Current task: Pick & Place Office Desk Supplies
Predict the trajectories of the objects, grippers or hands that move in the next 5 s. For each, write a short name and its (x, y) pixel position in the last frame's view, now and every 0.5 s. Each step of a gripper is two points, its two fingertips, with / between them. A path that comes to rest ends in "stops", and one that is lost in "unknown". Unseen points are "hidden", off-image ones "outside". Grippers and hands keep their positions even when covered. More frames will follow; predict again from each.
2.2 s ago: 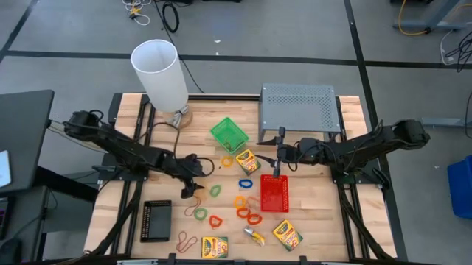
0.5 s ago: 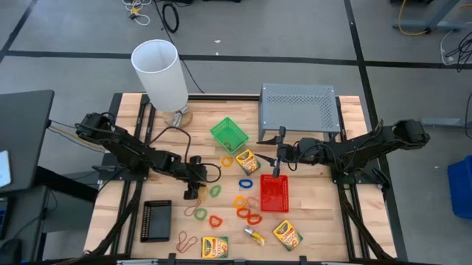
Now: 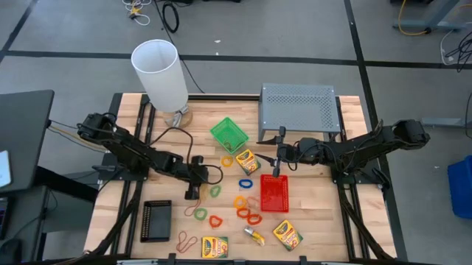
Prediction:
yellow rubber band: (204, 188) (212, 174) (219, 153) (226, 133) (229, 137) (229, 142) stops
robot's left gripper: (208, 182)/(208, 182) (216, 169)/(216, 169) (227, 151)/(227, 151) (229, 122)/(229, 122) (230, 122)/(230, 123) (232, 127)/(232, 130) (228, 121)/(231, 133) (228, 132)/(230, 142) (230, 143)/(229, 155) (220, 165)/(218, 176) (208, 183)/(208, 193)

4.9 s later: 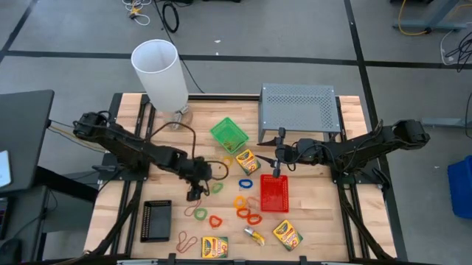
yellow rubber band: (203, 184) hidden hidden hidden (218, 162) (225, 142) (229, 139) stops
robot's left gripper: (209, 180)/(208, 191) (208, 183)/(208, 192) (209, 183)/(209, 188) (212, 179)/(212, 179) (219, 156)/(219, 156) (228, 126)/(228, 126) (230, 124)/(230, 125) (226, 123)/(228, 131) (229, 122)/(232, 134) (227, 120)/(230, 133) (225, 133)/(227, 142)

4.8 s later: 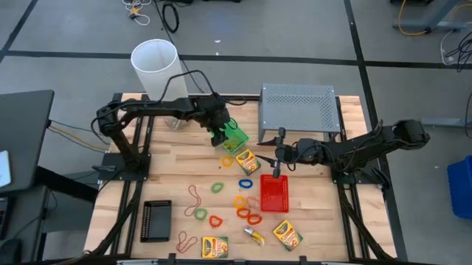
red rubber band: (192, 201) (192, 201) (192, 201) (192, 201) (192, 201) (192, 201) (192, 201) (194, 201) (201, 184) (208, 164) (215, 154)
robot's left gripper: (226, 129)/(228, 139) (228, 133)/(228, 144) (228, 150)/(225, 165) (205, 172)/(202, 185) (198, 185)/(191, 197) (197, 186)/(191, 196) (193, 193)/(191, 196) (201, 188)/(201, 188) (208, 170)/(207, 170) (216, 140)/(216, 140) (223, 122)/(223, 122)

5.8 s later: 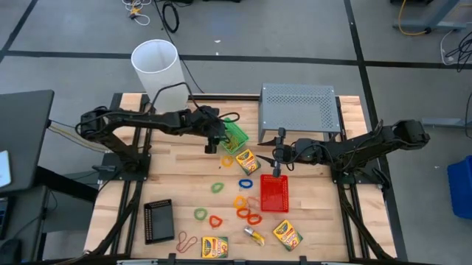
robot's left gripper: (228, 129)/(227, 138) (214, 156)/(211, 167) (205, 188)/(201, 199) (198, 211)/(195, 224) (196, 229)/(194, 242) (196, 230)/(195, 242) (189, 215)/(190, 227) (189, 231)/(187, 244) (192, 240)/(189, 253) (193, 239)/(192, 243) (191, 230)/(191, 230)

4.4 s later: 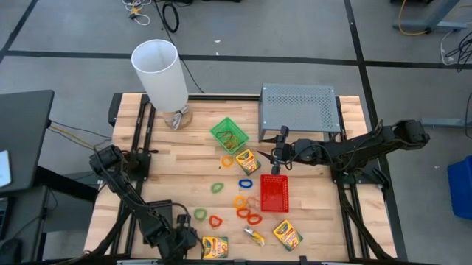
red rubber band: hidden hidden (187, 238) hidden hidden hidden hidden hidden (195, 233) (222, 222) (250, 207)
robot's left gripper: (193, 239)/(192, 246) (192, 235)/(192, 235) (191, 217)/(191, 218) (194, 231)/(193, 239) (195, 232)/(193, 245) (192, 230)/(191, 241) (192, 227)/(192, 228) (190, 214)/(190, 214) (193, 198)/(193, 198) (224, 201)/(224, 201) (254, 201)/(254, 201)

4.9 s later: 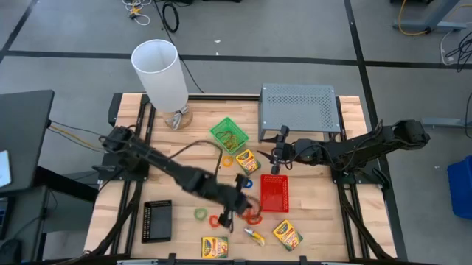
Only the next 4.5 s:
yellow rubber band: (229, 144) (229, 144) hidden (229, 144) (230, 143) (233, 142) (239, 139) (235, 143) stops
yellow rubber band: (231, 141) (231, 141) hidden (231, 141) (231, 141) (234, 140) (240, 137) (236, 140) stops
red rubber band: (249, 212) (254, 189) (237, 162) (233, 139) (233, 135) (236, 137) (240, 135) (239, 152) (238, 158) (236, 143)
robot's left gripper: (252, 205)/(252, 205) (257, 181)/(257, 181) (243, 152)/(243, 152) (236, 122)/(236, 122) (234, 122)/(234, 122) (237, 123)/(237, 123) (238, 123)/(238, 123) (241, 144)/(241, 144) (240, 152)/(240, 152) (241, 134)/(241, 134)
robot's right gripper: (257, 151)/(259, 141) (258, 150)/(260, 138) (284, 159)/(284, 147) (278, 161)/(278, 149) (277, 160)/(277, 148) stops

